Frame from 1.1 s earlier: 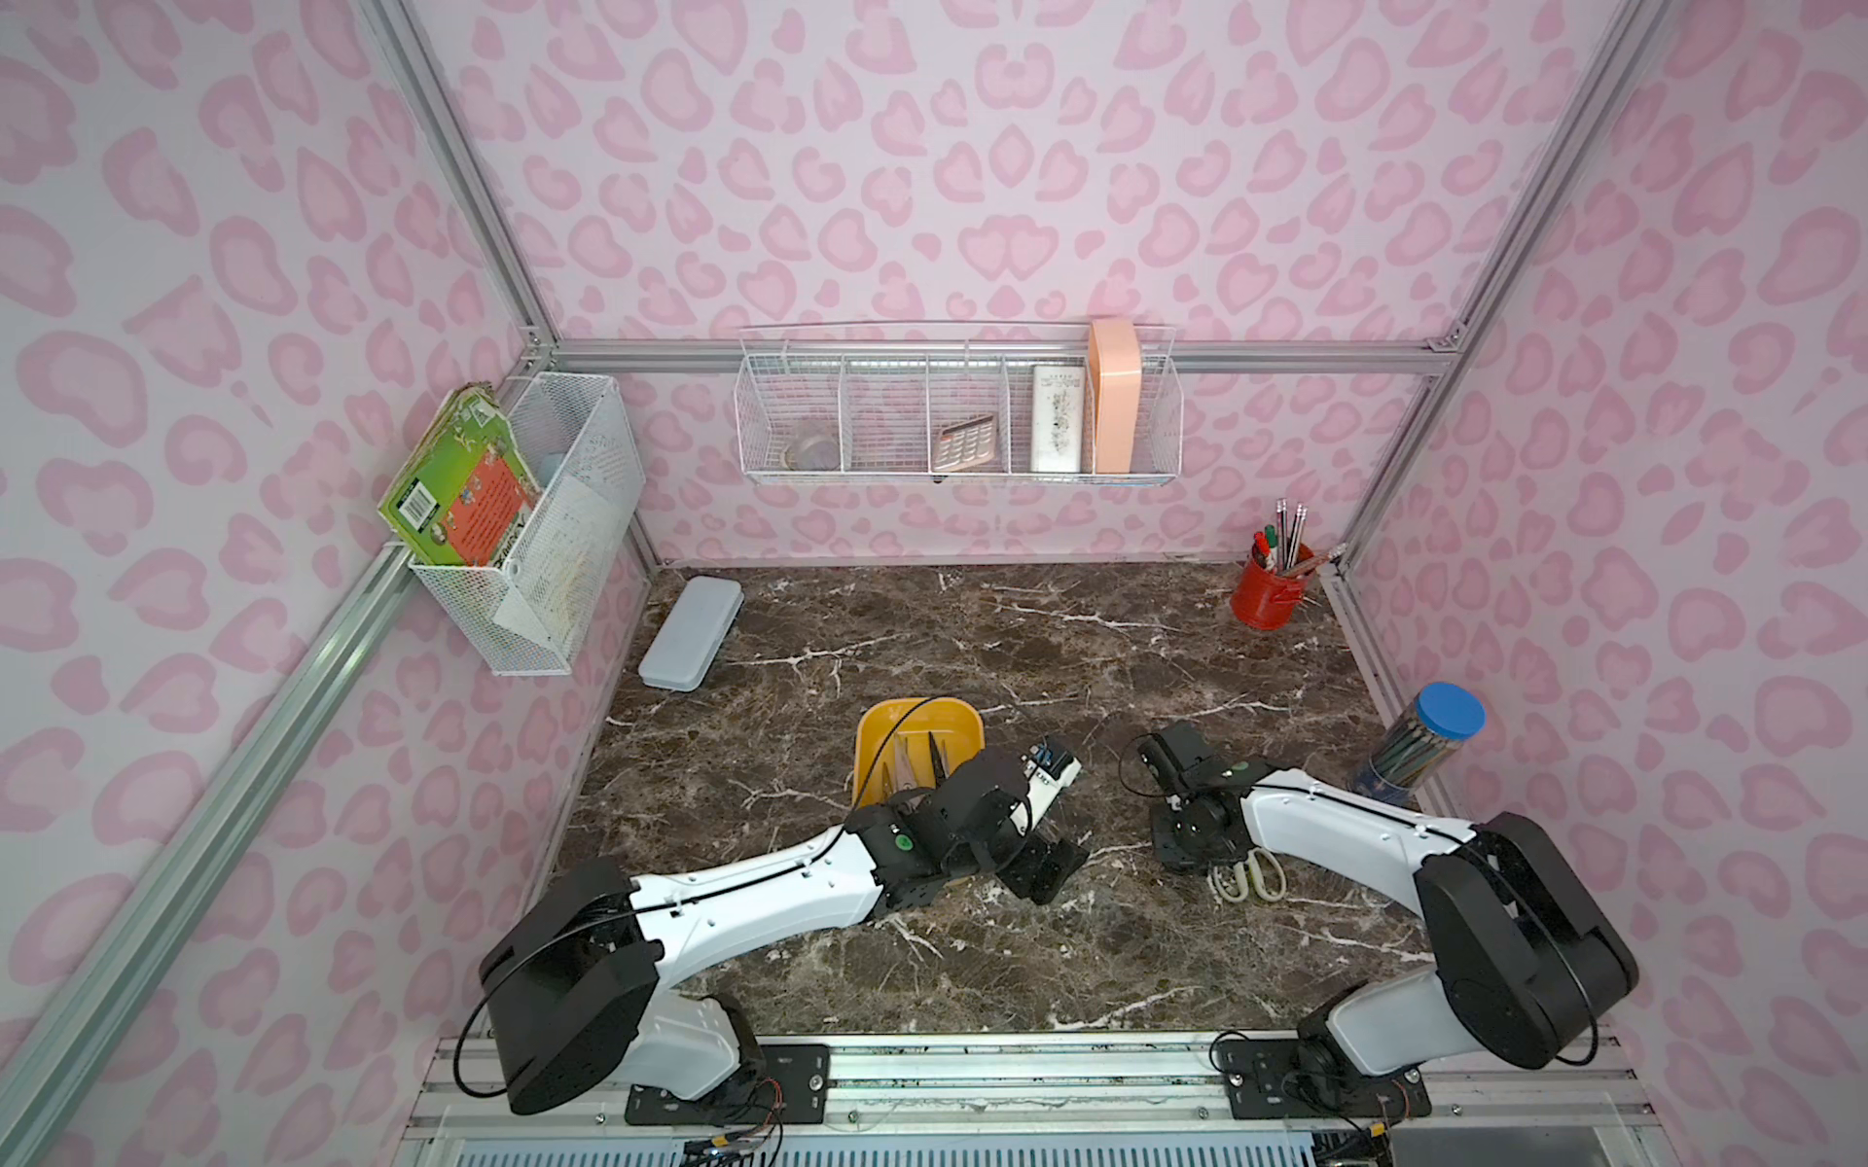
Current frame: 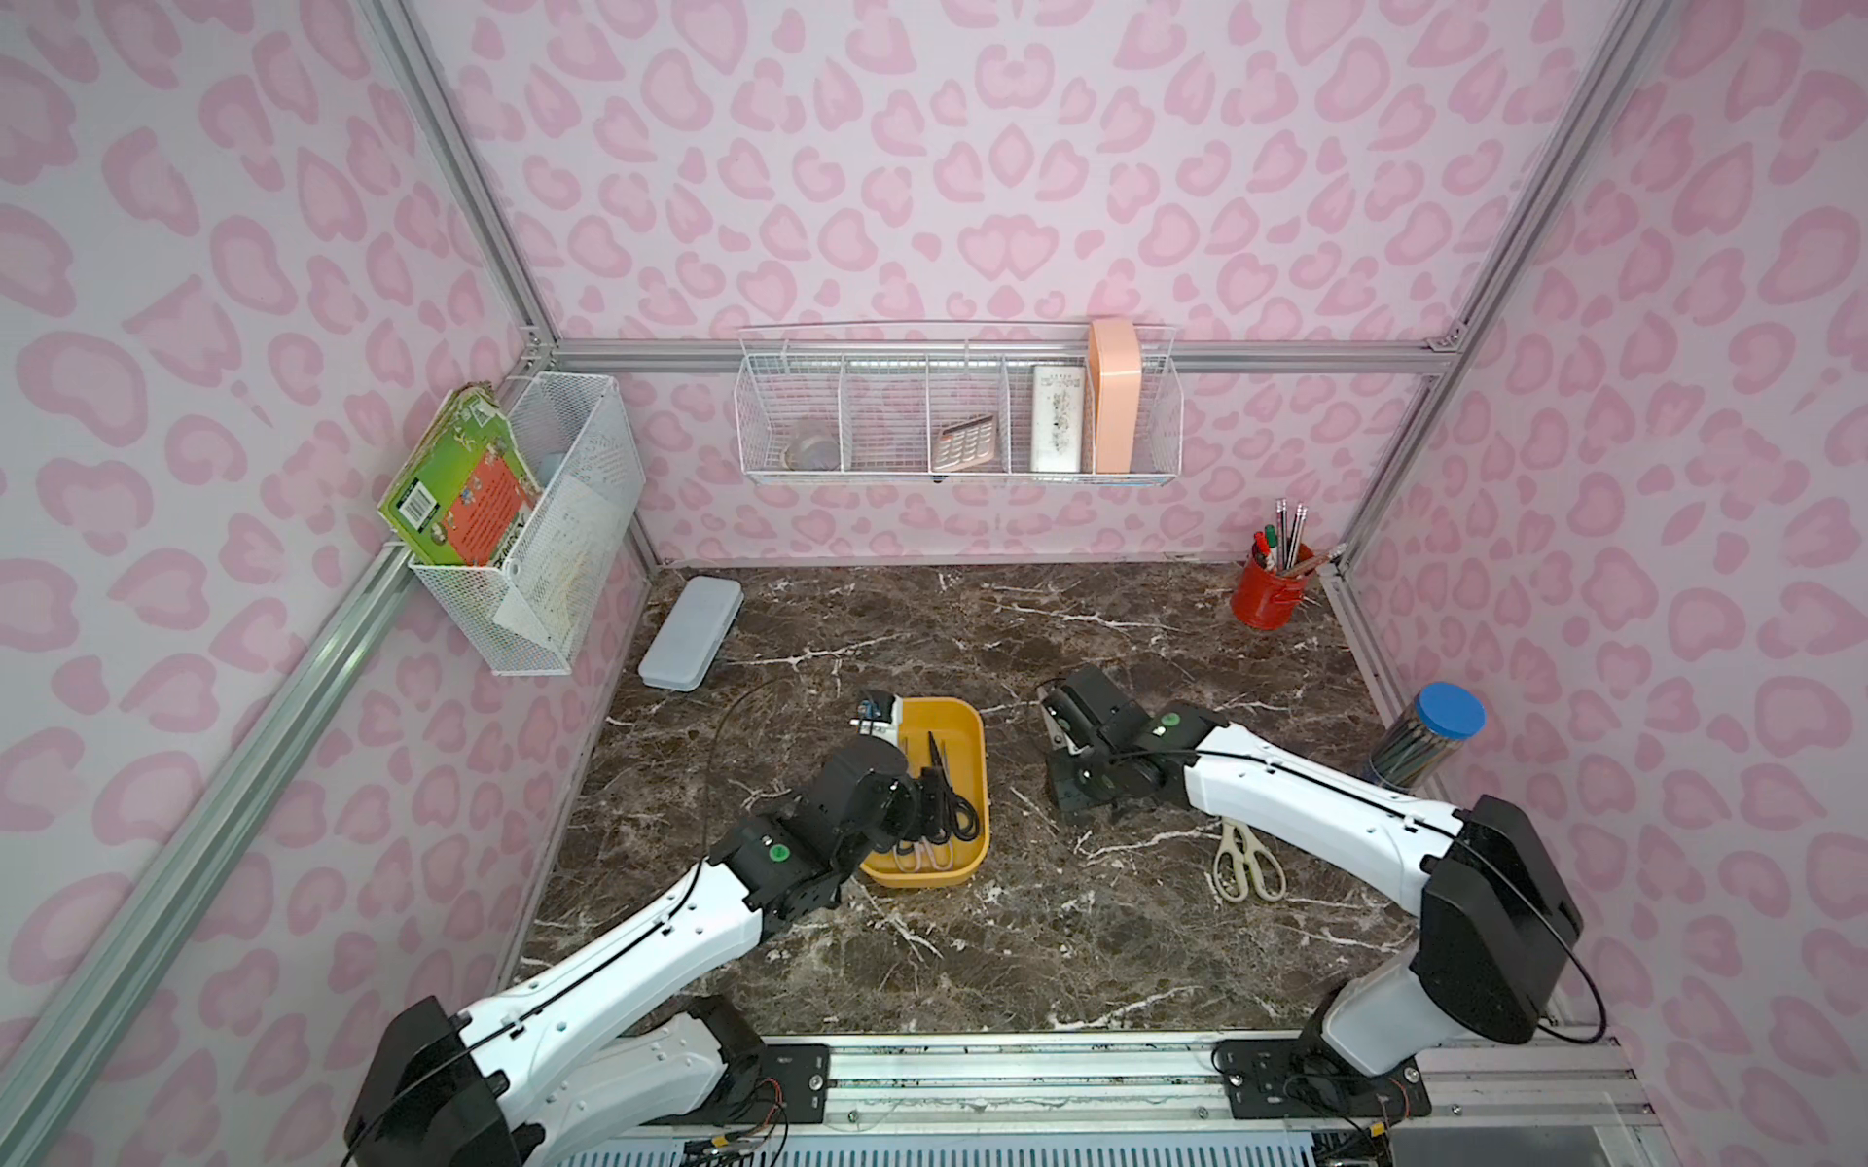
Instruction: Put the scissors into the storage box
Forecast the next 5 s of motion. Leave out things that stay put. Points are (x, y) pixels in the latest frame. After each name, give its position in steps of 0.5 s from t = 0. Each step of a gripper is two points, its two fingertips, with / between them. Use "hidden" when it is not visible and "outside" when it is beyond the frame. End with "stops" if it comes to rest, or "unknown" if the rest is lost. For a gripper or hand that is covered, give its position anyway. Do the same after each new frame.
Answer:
cream-handled scissors: (1246, 855) (1246, 855) (1246, 855) (1246, 855) (1246, 855) (1231, 851) (1187, 834) (1113, 793) (1001, 776) (915, 806) (899, 811)
small black scissors: (1074, 799) (955, 804) (944, 804) (946, 802) hidden hidden hidden hidden (946, 802) stops
left gripper: (908, 782)/(943, 799) (783, 834)/(831, 846) (773, 829)/(823, 841) (872, 801)/(914, 819) (1012, 809)/(1045, 835) (1011, 811)/(1043, 837) (1000, 805)/(1033, 831) (931, 794)/(967, 815) (827, 806)/(872, 819) (765, 837)/(818, 849) (763, 828)/(821, 839)
right gripper: (1065, 808)/(1077, 799) (948, 812)/(962, 803) (964, 801)/(982, 790) (1076, 811)/(1098, 803) (1226, 866)/(1256, 863) (1216, 860)/(1232, 856) (1177, 841)/(1191, 835) (1104, 800)/(1119, 794) (992, 783)/(1007, 777) (905, 808)/(926, 802) (1017, 776)/(1053, 770)

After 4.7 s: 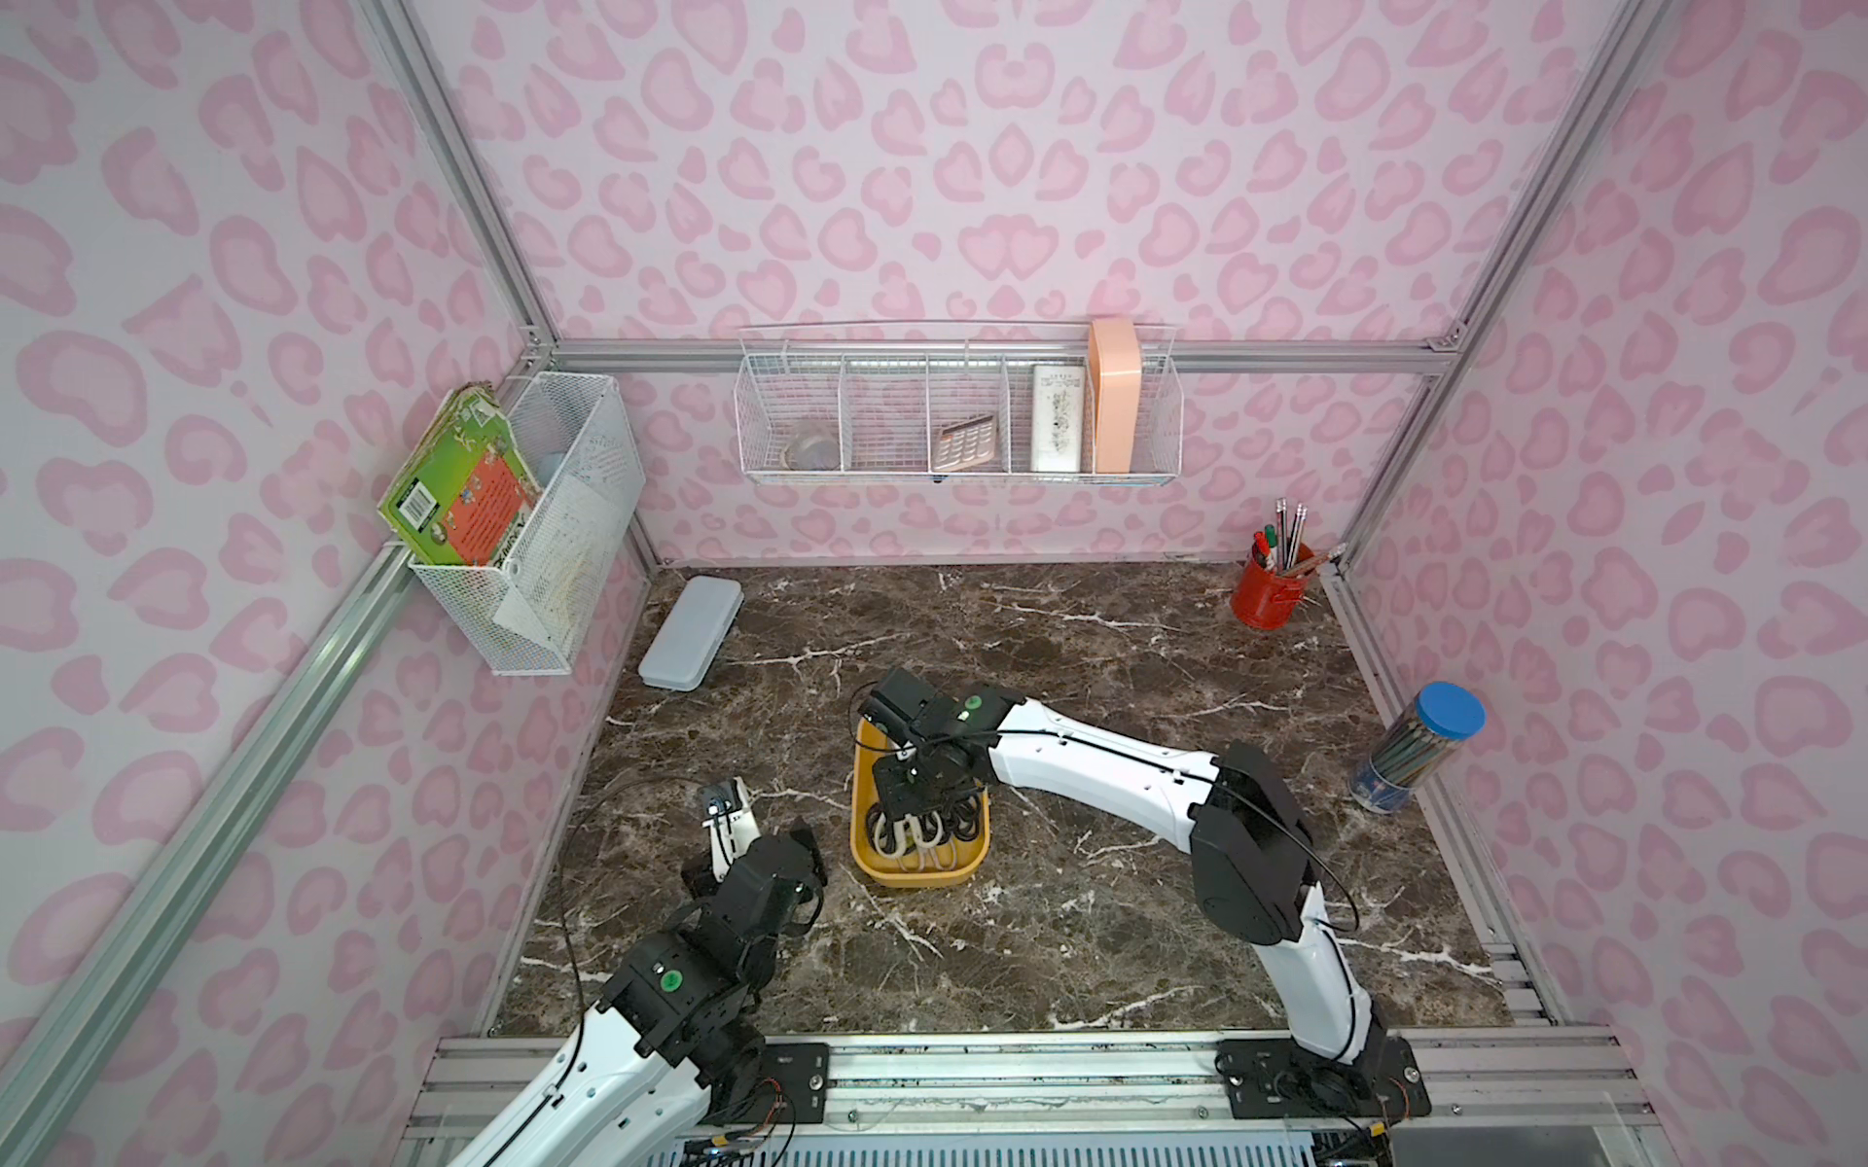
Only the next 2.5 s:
left gripper: (762, 840)/(814, 852) (764, 821)/(825, 833) (749, 802)/(813, 810) (745, 774)/(808, 780) (748, 742)/(810, 747) (738, 726)/(803, 729)
right gripper: (893, 808)/(922, 802) (1079, 760)/(1118, 754) (1195, 755)/(1243, 752) (1236, 766)/(1290, 767) (1243, 754)/(1299, 756) (1246, 741)/(1302, 744)

